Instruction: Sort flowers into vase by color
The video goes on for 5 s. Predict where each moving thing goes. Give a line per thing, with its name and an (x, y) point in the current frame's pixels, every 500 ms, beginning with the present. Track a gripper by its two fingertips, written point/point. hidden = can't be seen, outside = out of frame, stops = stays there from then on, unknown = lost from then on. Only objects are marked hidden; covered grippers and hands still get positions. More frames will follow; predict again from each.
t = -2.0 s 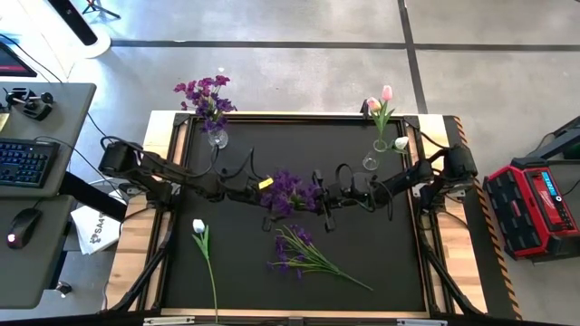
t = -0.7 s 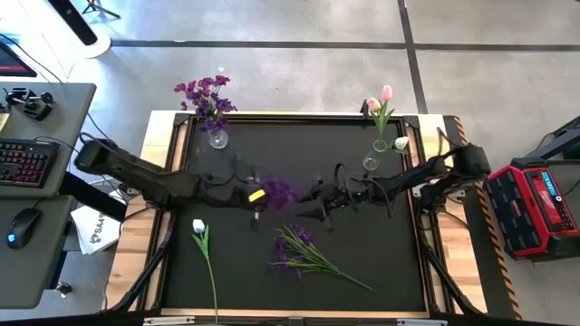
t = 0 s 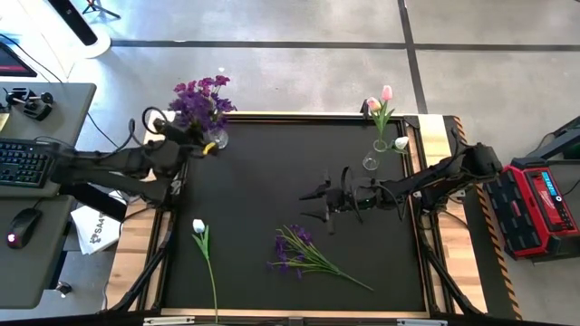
dense purple flower bunch: (196, 113) (189, 95) (195, 96) (201, 98) (199, 99) (197, 101) (197, 102) (197, 104) (199, 106) (204, 109) (204, 109)
left gripper: (208, 128)/(210, 130) (201, 112)/(204, 114) (207, 112)/(209, 114) (212, 112)/(215, 114) (210, 117)/(213, 119) (209, 121)/(212, 123) (209, 122)/(212, 124) (206, 121)/(210, 124) (201, 114)/(211, 126) (208, 115)/(217, 124) (208, 115)/(215, 123)

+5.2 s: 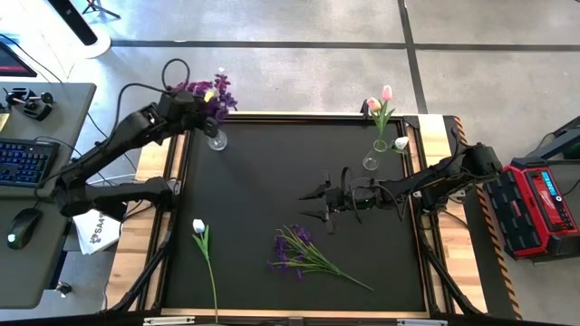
white tulip: (207, 263) (207, 263) (207, 263) (207, 263) (207, 263) (207, 263) (207, 263) (207, 263) (210, 258) (225, 232) (241, 207)
left gripper: (208, 115)/(215, 123) (210, 122)/(216, 128) (205, 119)/(212, 127) (204, 119)/(212, 130) (223, 145)/(229, 162) (242, 170)/(245, 194) (235, 208)/(234, 233) (215, 243)/(201, 263) (214, 248)/(207, 255) (226, 229)/(223, 234) (238, 210)/(238, 214)
right gripper: (298, 198)/(299, 213) (298, 198)/(299, 213) (298, 198)/(299, 213) (301, 199)/(302, 214) (316, 203)/(317, 217) (332, 207)/(332, 221) (350, 216)/(351, 228) (355, 208)/(356, 222) (353, 206)/(354, 220) (351, 201)/(352, 216) (350, 197)/(350, 211)

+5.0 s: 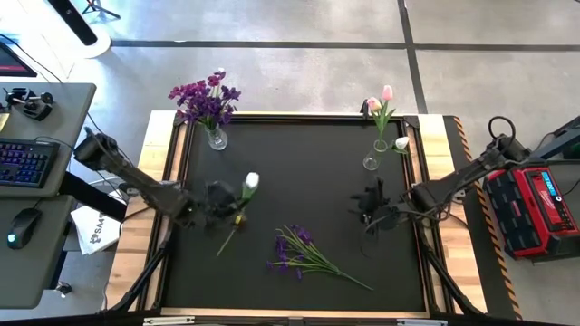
white tulip: (241, 207) (279, 205) (290, 203) (292, 202) (302, 198) (351, 172) (397, 131) (402, 125) (396, 127) (390, 130) (386, 134)
left gripper: (238, 210)/(238, 214) (278, 206)/(278, 208) (290, 203)/(290, 206) (293, 201)/(293, 206) (289, 195)/(289, 204) (270, 180)/(271, 190) (274, 183)/(275, 195) (275, 184)/(275, 197) (275, 184)/(275, 197) (274, 185)/(275, 198) (272, 189)/(272, 203)
right gripper: (350, 197)/(350, 211) (330, 202)/(332, 218) (309, 197)/(309, 216) (295, 194)/(295, 209) (303, 194)/(303, 198) (351, 173)/(351, 177) (398, 131)/(397, 134) (402, 125)/(401, 128) (392, 132)/(391, 135) (381, 140)/(380, 145) (370, 143)/(368, 154)

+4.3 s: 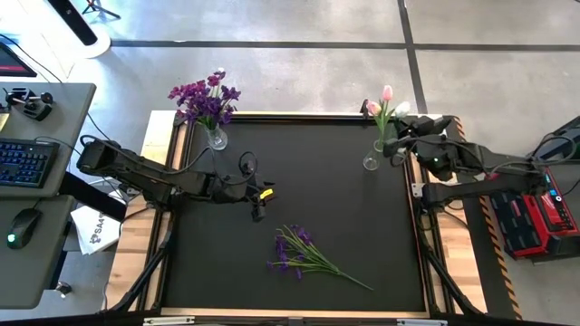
white tulip: (392, 129) (387, 133) (383, 137) stops
purple flower bunch with long green leaves: (311, 258) (311, 258) (311, 258) (311, 258) (311, 258) (311, 258) (310, 254) (309, 232) (307, 213) (305, 212) (303, 223)
left gripper: (275, 184)/(275, 197) (273, 187)/(273, 201) (272, 191)/(271, 206) (264, 203)/(261, 219) (256, 203)/(252, 222) (254, 190)/(247, 212) (255, 186)/(251, 207) (257, 191)/(252, 213) (254, 205)/(248, 228) (271, 221)/(263, 246) (289, 214)/(280, 238)
right gripper: (385, 139)/(384, 142) (374, 142)/(373, 150) (363, 145)/(361, 159) (335, 193)/(338, 212) (327, 244)/(336, 266) (336, 267)/(341, 280) (340, 267)/(339, 271) (334, 242)/(334, 246) (325, 220)/(326, 223) (315, 212)/(316, 215) (313, 218)/(314, 222)

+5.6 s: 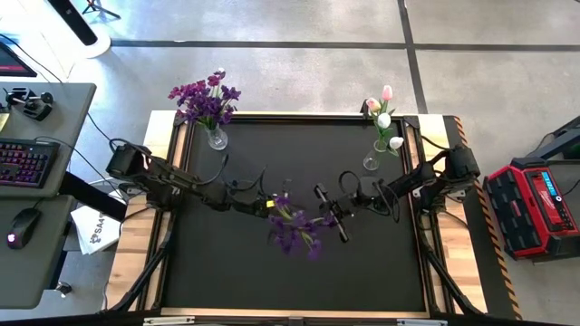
purple flower bunch with long green leaves: (298, 226) (293, 227) (291, 227) (291, 226) (289, 223) (279, 217) (244, 174) (209, 130) (191, 104) (198, 102) (205, 101)
left gripper: (306, 213)/(298, 234) (304, 219)/(301, 227) (303, 221)/(302, 225) (303, 221)/(302, 225) (303, 219)/(302, 223) (289, 216)/(288, 219) (257, 182)/(257, 185) (224, 148)/(226, 151) (206, 126)/(209, 129) (209, 123)/(212, 125) (212, 121)/(215, 123)
right gripper: (310, 221)/(311, 225) (309, 222)/(310, 225) (308, 222)/(309, 225) (308, 222)/(309, 225) (305, 218)/(310, 228) (304, 216)/(307, 227) (305, 207)/(308, 220) (306, 199)/(308, 213) (306, 194)/(308, 208) stops

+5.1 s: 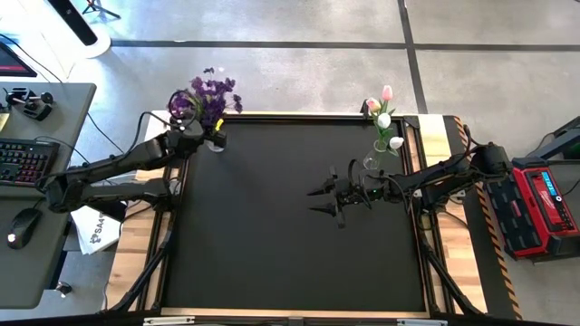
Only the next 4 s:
left gripper: (213, 121)/(216, 123) (213, 122)/(216, 124) (213, 124)/(216, 126) (212, 124)/(214, 126) (211, 124)/(214, 127) (213, 125)/(215, 128) (213, 125)/(216, 128) (204, 120)/(214, 131) (192, 110)/(204, 125)

